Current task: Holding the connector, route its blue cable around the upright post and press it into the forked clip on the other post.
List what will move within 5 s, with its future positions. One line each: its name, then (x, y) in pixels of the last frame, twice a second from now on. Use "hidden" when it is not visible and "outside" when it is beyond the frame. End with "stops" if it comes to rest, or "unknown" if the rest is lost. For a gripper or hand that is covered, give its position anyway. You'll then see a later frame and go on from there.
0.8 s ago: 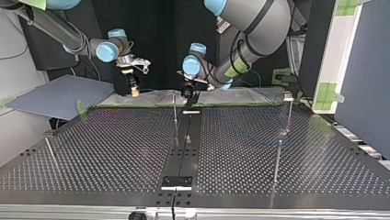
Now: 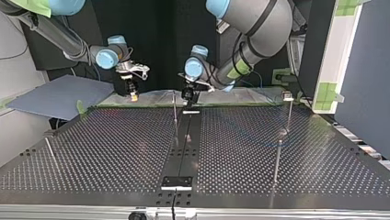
robot's left gripper: (185, 103) (188, 106) (188, 106) (186, 101) (181, 95) (179, 89) (175, 87) (176, 85) (177, 85) (180, 84) (201, 89)

